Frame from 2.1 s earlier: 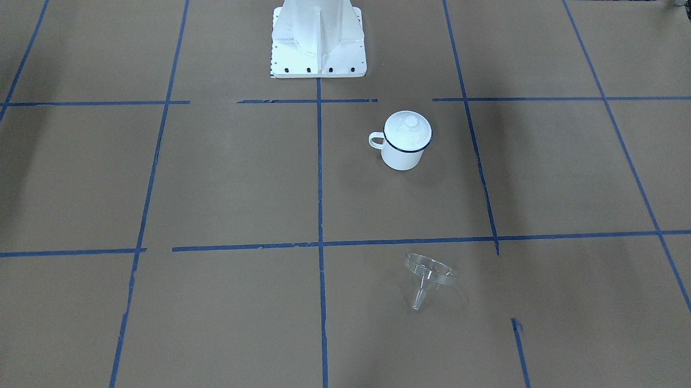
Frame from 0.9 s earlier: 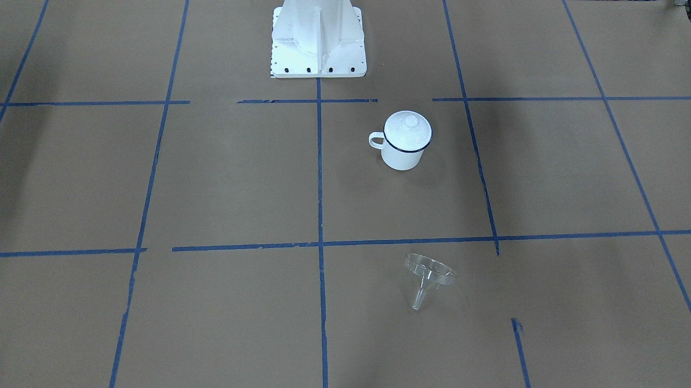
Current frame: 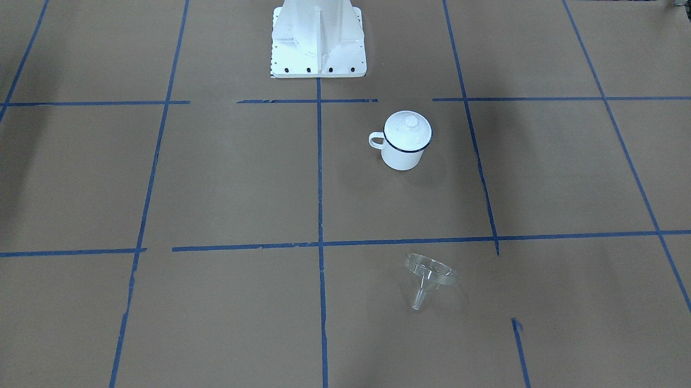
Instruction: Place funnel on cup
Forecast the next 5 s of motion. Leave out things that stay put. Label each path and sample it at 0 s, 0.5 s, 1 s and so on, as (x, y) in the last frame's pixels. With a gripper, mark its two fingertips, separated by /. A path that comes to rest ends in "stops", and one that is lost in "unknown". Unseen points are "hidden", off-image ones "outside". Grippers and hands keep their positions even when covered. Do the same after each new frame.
white round lid: (408, 129) (408, 129) (408, 129) (408, 129) (408, 129) (408, 129) (408, 129) (407, 130) (406, 130) (417, 127) (441, 118)
robot's left gripper: outside (684, 137)/(646, 139) (544, 131)/(509, 137) (450, 119)/(418, 130) (429, 117)/(400, 128) (427, 124)/(400, 133) (422, 126)/(400, 134) (421, 122)/(398, 131) (419, 123)/(400, 130) (414, 122)/(402, 127) (432, 104)/(419, 110)

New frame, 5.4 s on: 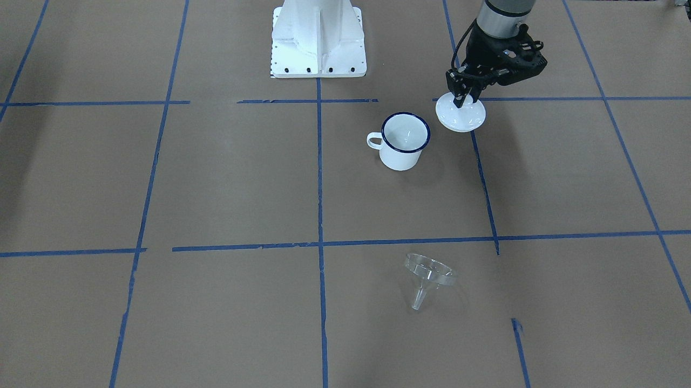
white round lid: (460, 112) (458, 123) (456, 135) stops
robot's left gripper: (468, 102)/(456, 107) (478, 126)/(467, 130) (465, 128)/(454, 133) (462, 128)/(451, 133) (473, 125)/(453, 135) (451, 170)/(436, 185) (448, 225)/(441, 239) (447, 247)/(444, 260) (440, 254)/(438, 266) (439, 260)/(438, 272) (442, 274)/(441, 285)

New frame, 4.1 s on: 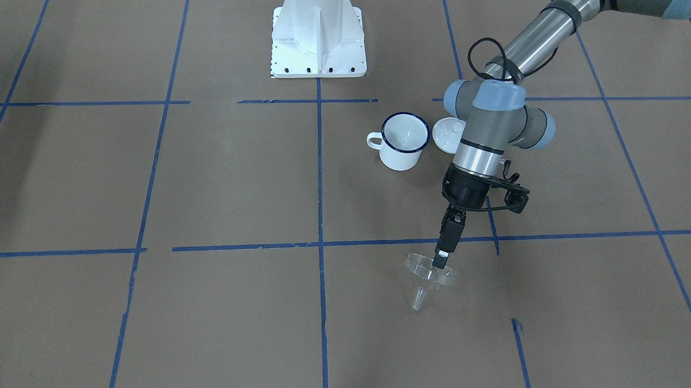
clear funnel: (428, 277) (428, 277) (428, 277) (431, 279) (435, 281) (438, 261) (439, 232) (426, 178) (413, 124) (410, 114) (410, 118)
robot's left gripper: (440, 255)/(438, 267) (439, 263)/(438, 274) (442, 276)/(441, 287) (439, 282)/(438, 291) (438, 287)/(438, 288) (443, 288)/(443, 288) (436, 239)/(436, 240) (434, 181)/(433, 182) (404, 139)/(403, 140) (401, 130)/(400, 131) (400, 132)/(400, 133)

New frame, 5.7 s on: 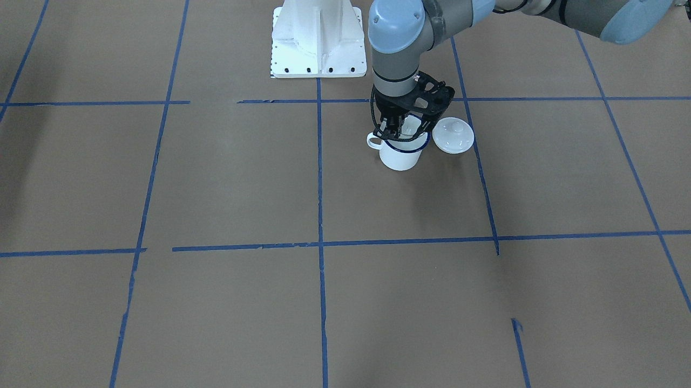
robot's left gripper: (396, 136)/(395, 137) (396, 142)/(395, 144) (397, 146)/(396, 147) (401, 141)/(392, 153) (414, 128)/(389, 155) (460, 116)/(425, 136) (542, 122)/(499, 134) outside/(654, 130) outside outside outside

